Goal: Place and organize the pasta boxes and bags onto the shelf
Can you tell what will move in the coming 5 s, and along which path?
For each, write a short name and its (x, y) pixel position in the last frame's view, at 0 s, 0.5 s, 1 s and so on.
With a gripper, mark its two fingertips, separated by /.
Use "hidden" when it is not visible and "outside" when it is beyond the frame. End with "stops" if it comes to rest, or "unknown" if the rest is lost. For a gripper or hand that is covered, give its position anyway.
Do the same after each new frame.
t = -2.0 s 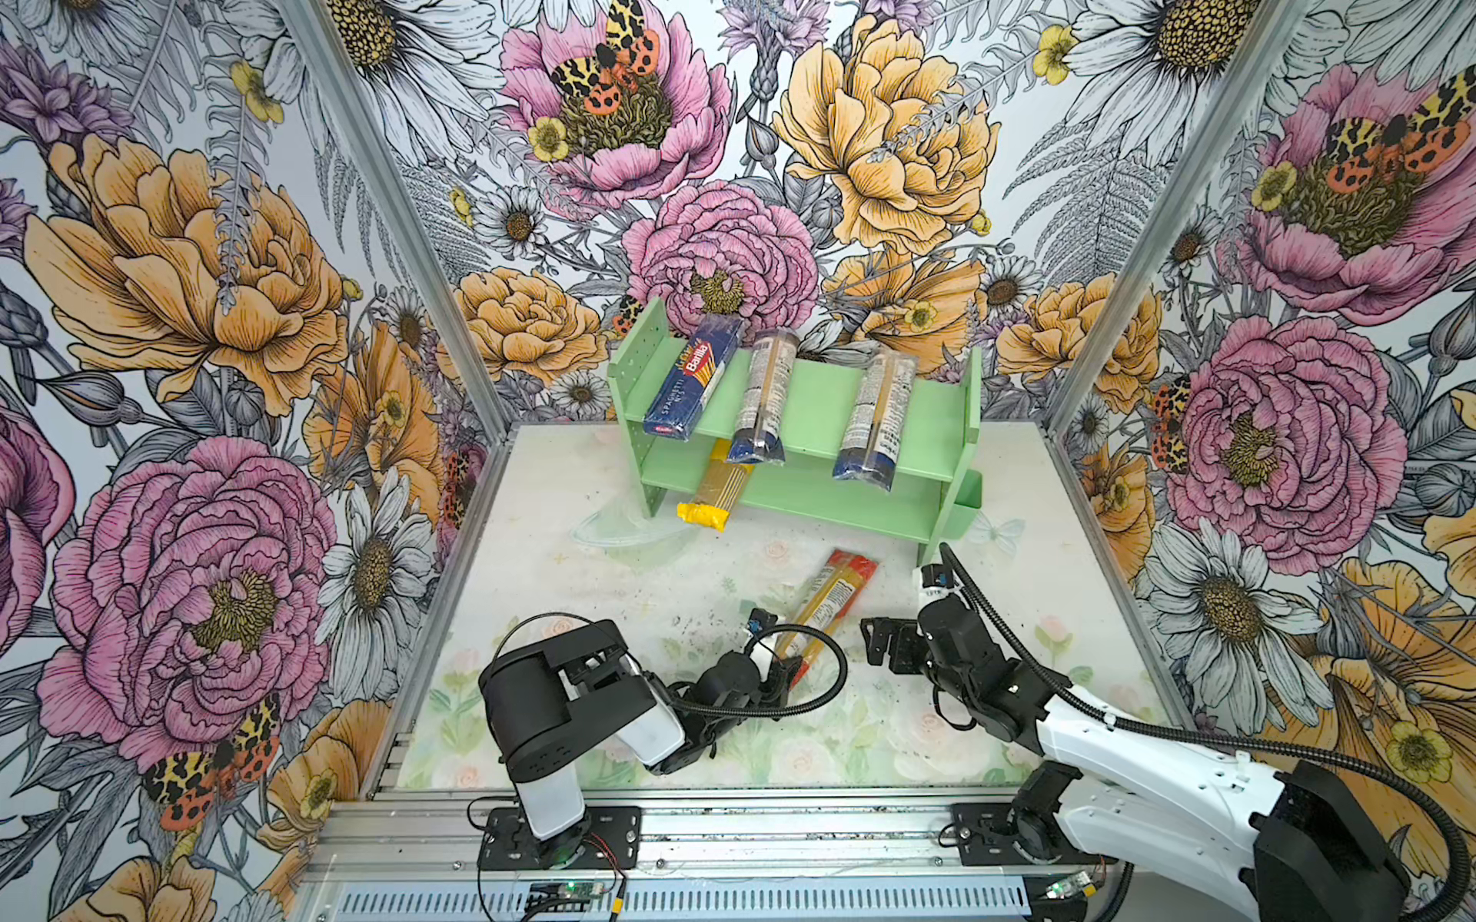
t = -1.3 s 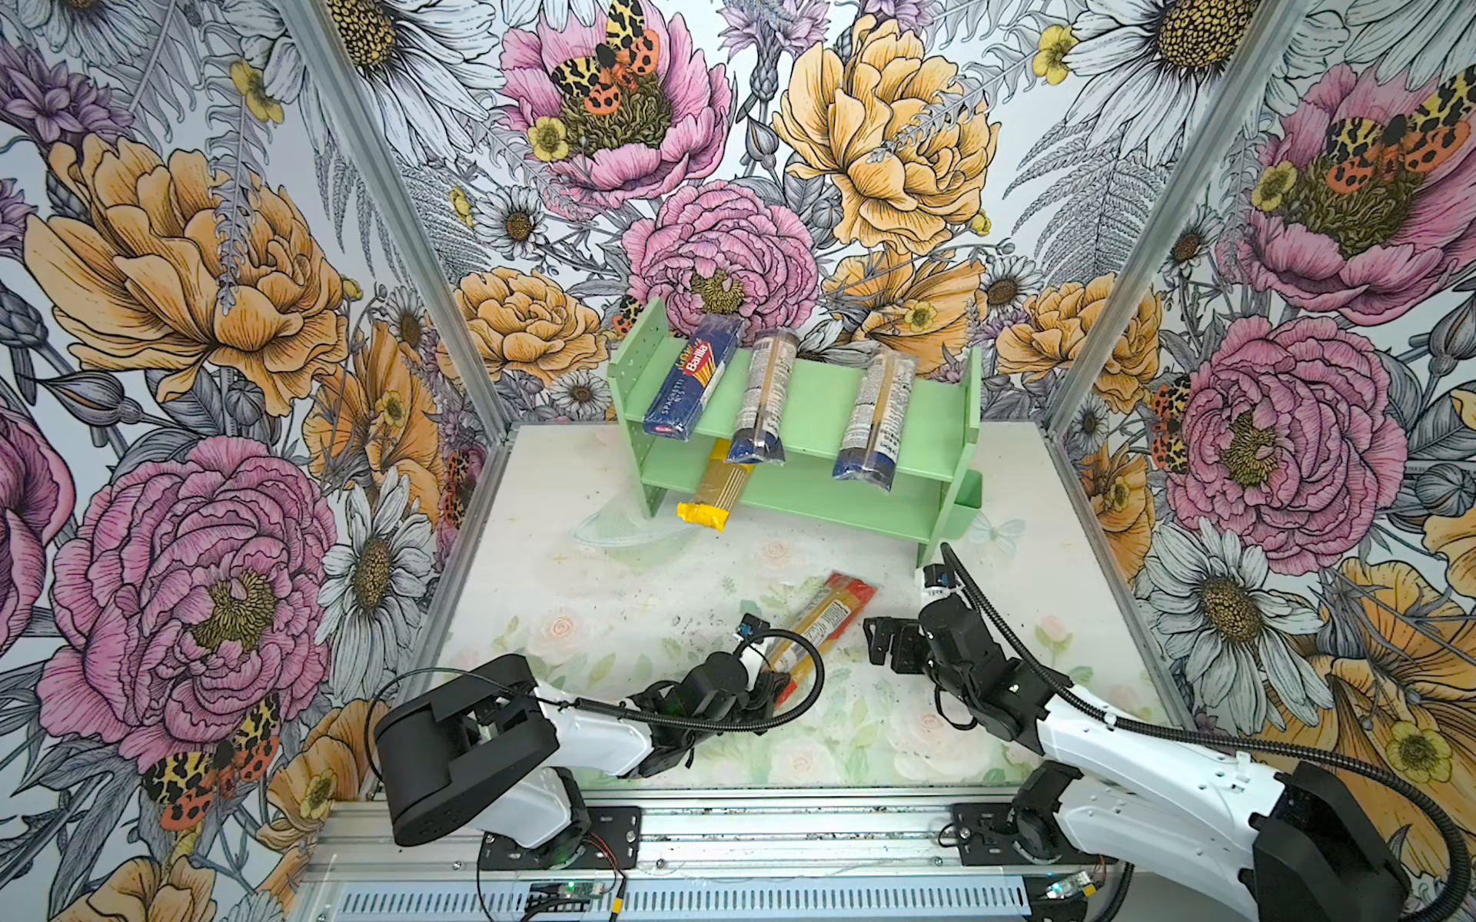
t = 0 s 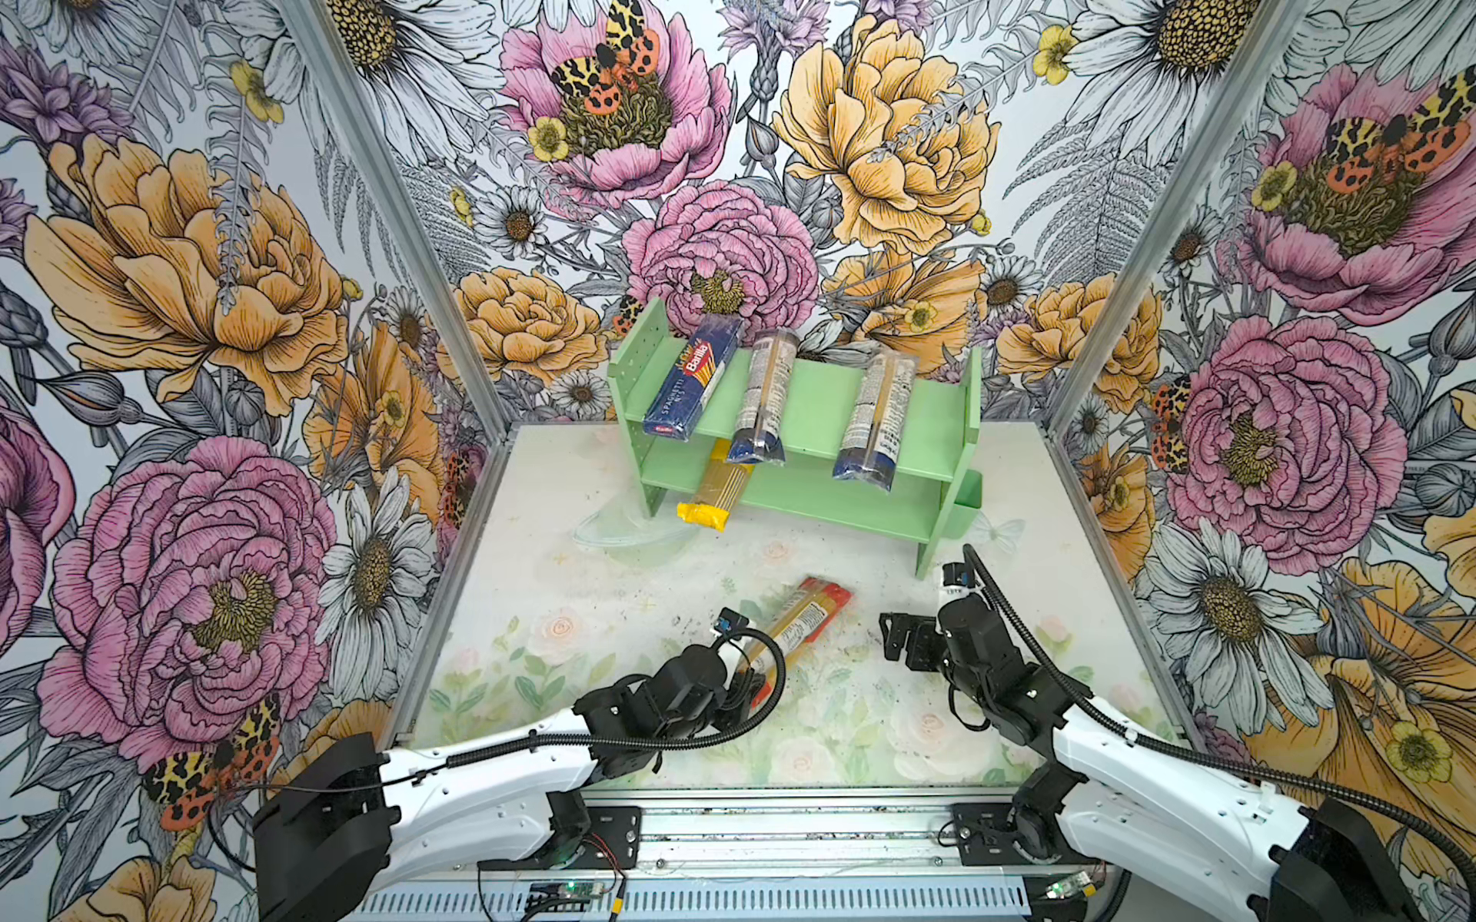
red spaghetti bag: (782, 641) (766, 627) (773, 609) (768, 585) (770, 560) (775, 540) (779, 523) (784, 513) (788, 504) stops
robot's left gripper: (750, 672)/(762, 680) (731, 663)/(745, 671) (737, 646)/(750, 654) (730, 629)/(744, 635) (739, 609)/(754, 614) (747, 588)/(762, 592) (754, 574)/(769, 577) (760, 559)/(775, 562) (769, 556)/(783, 558) (769, 541)/(783, 542) (780, 533)/(792, 533)

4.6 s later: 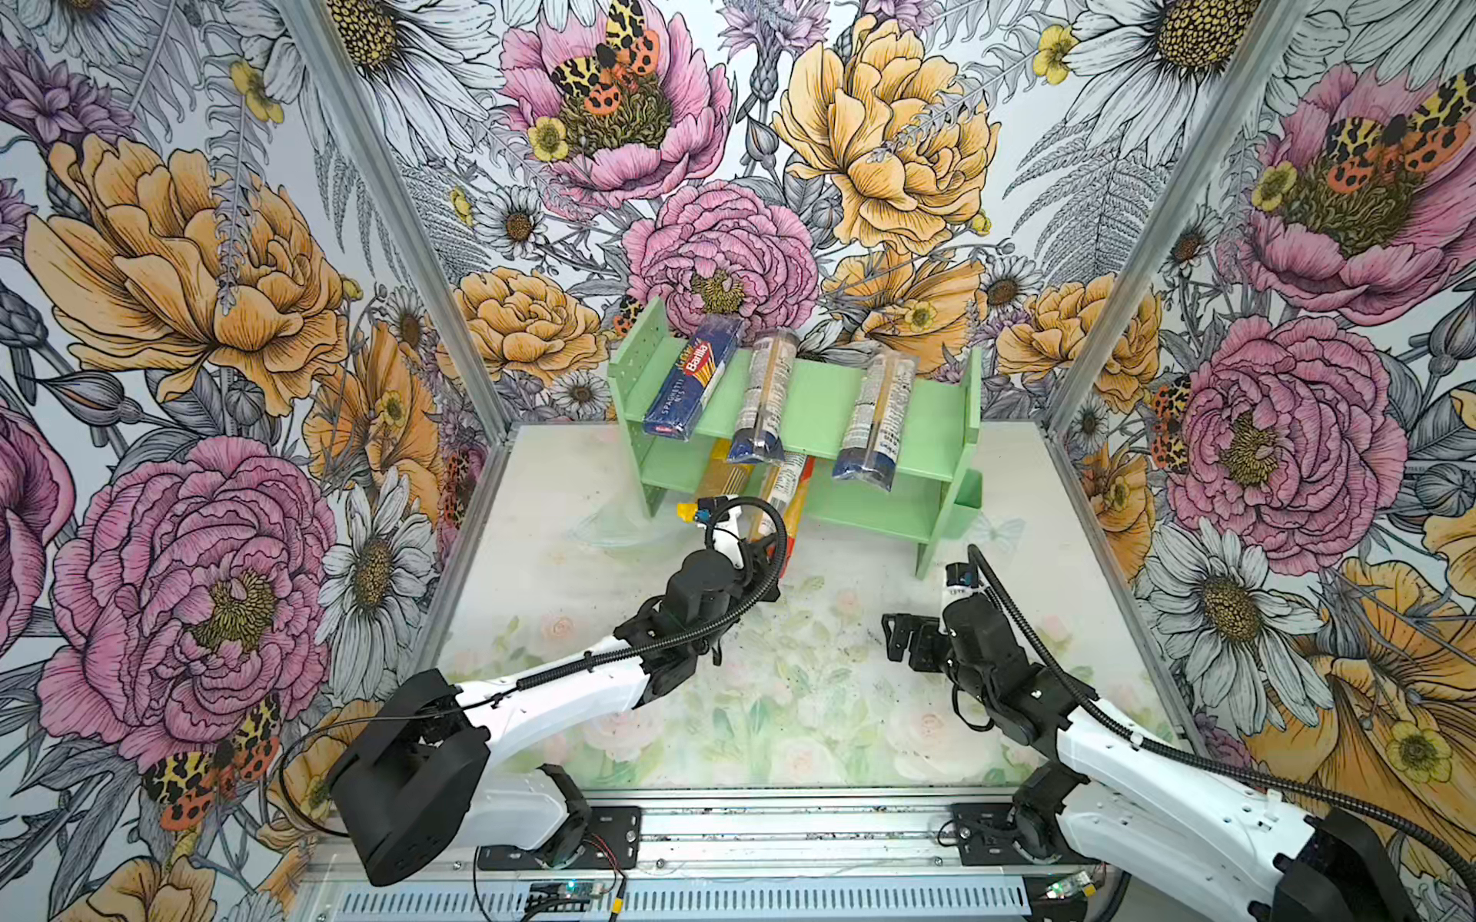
red spaghetti bag: (784, 498) (791, 496) (797, 495) (801, 491) stops
robot's left gripper: (768, 535)/(782, 535) (783, 533)/(794, 532) (784, 534)/(794, 532) (788, 528)/(797, 525) (793, 522)/(802, 519) (791, 523)/(801, 519) (794, 515)/(804, 511) (795, 518)/(805, 514) (795, 513)/(806, 510) (792, 505)/(808, 500) (793, 496)/(811, 491)

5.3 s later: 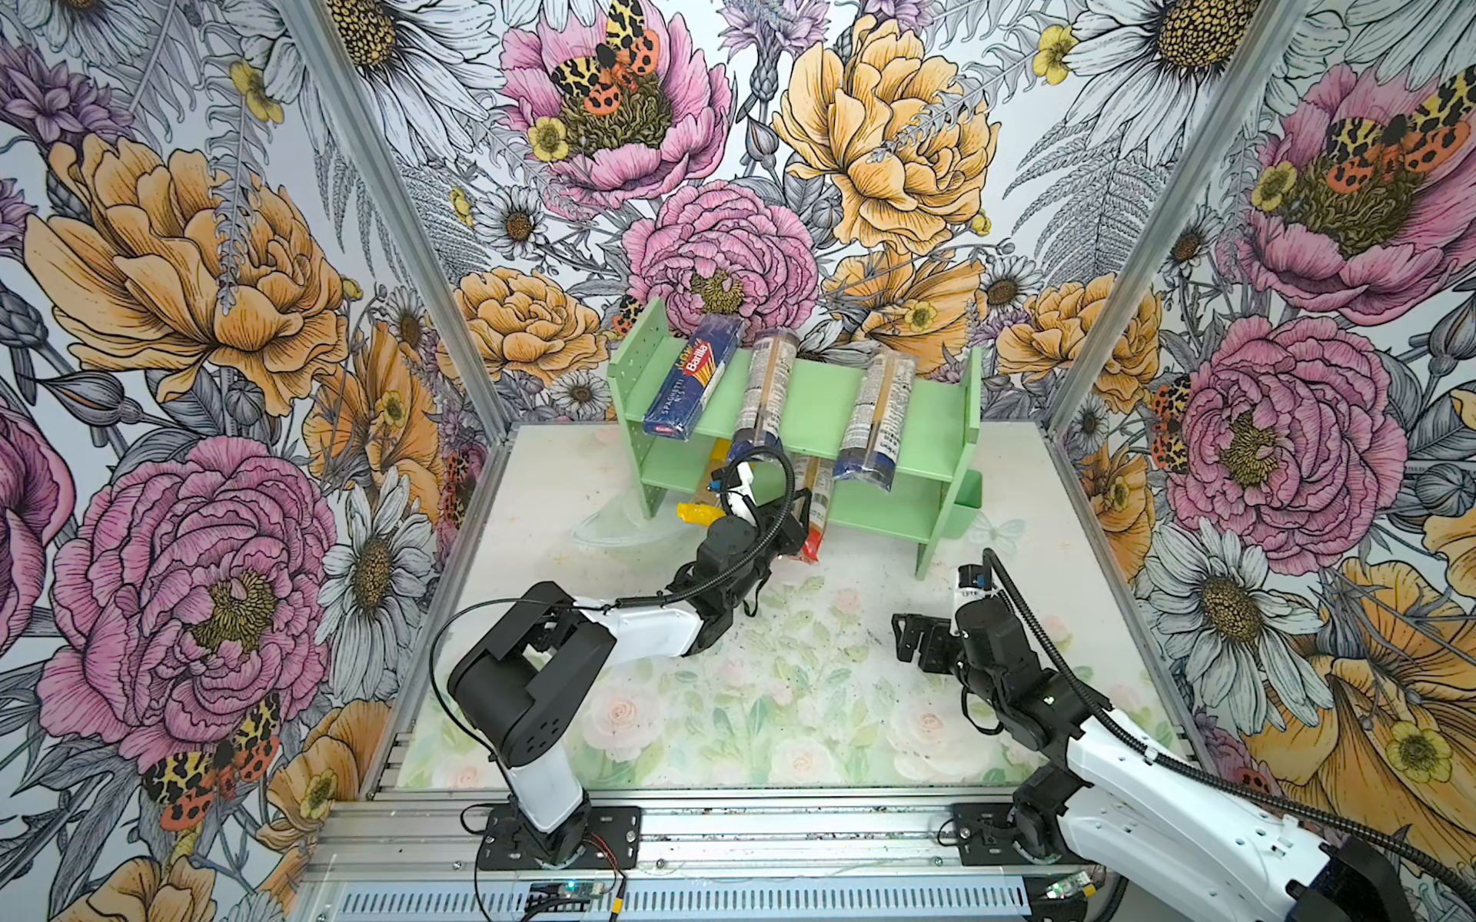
robot's left gripper: (790, 497)/(809, 492) (779, 516)/(800, 511) (774, 519)/(802, 517) (767, 557)/(802, 558) (725, 577)/(769, 578) (693, 585)/(755, 587) (673, 585)/(736, 587) (650, 576)/(714, 578) (618, 560)/(684, 561) (585, 538)/(652, 536) (562, 538)/(627, 533)
robot's right gripper: (894, 618)/(951, 625) (895, 620)/(951, 627) (894, 623)/(951, 628) (894, 623)/(951, 628) (893, 622)/(951, 625) (893, 623)/(951, 624) (892, 614)/(952, 611) (893, 610)/(953, 603) (899, 592)/(959, 585) (913, 586)/(974, 580) (930, 570)/(993, 566)

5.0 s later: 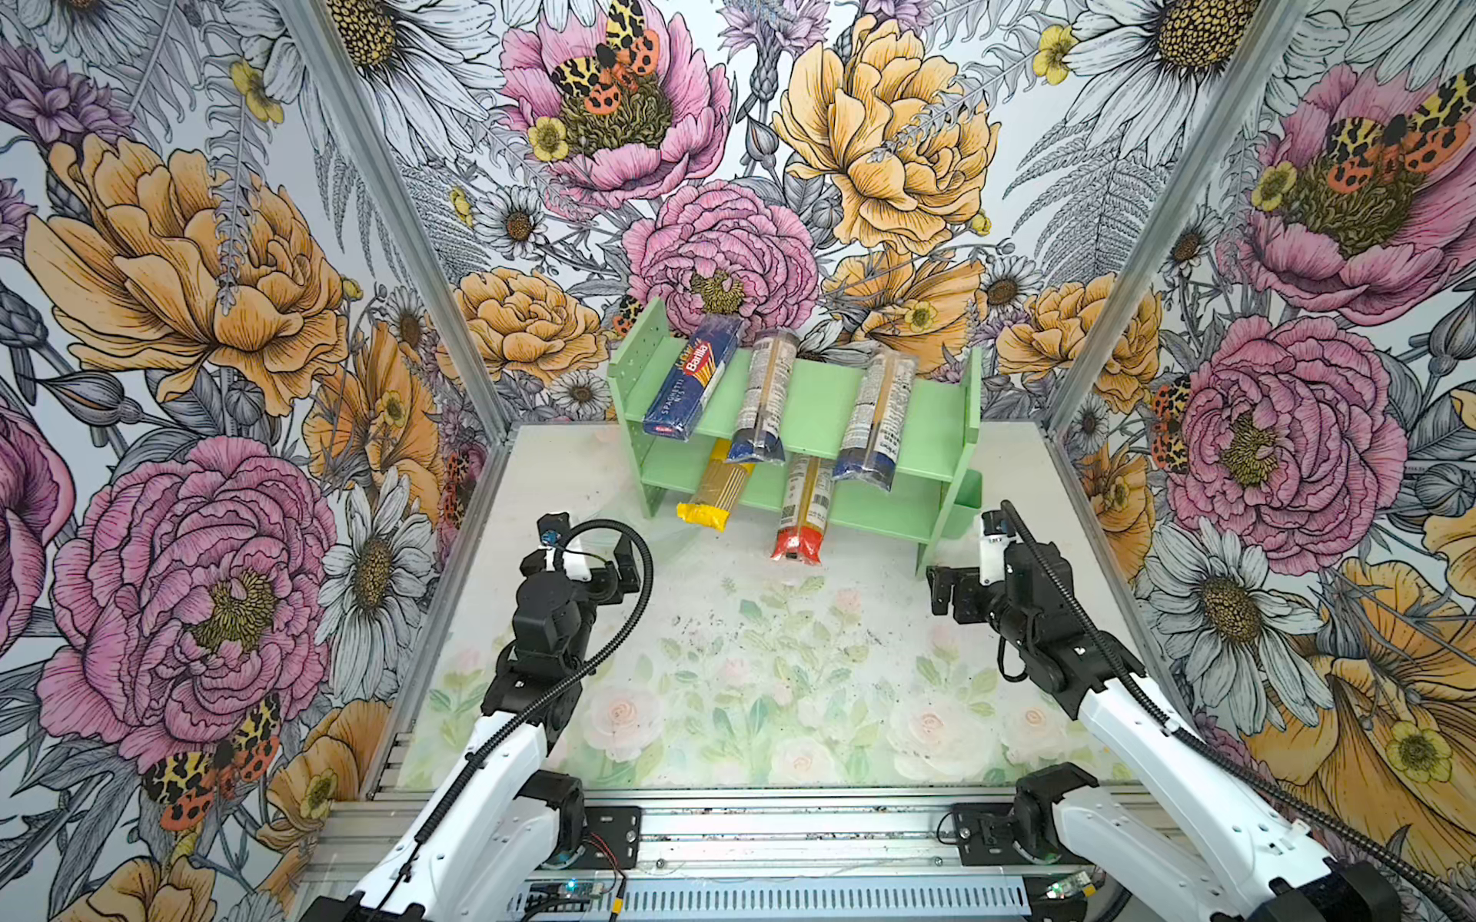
robot's right gripper: (930, 570)/(993, 566) (942, 556)/(1006, 555) (951, 548)/(1015, 550) (954, 542)/(1015, 545) (958, 533)/(1019, 536) stops

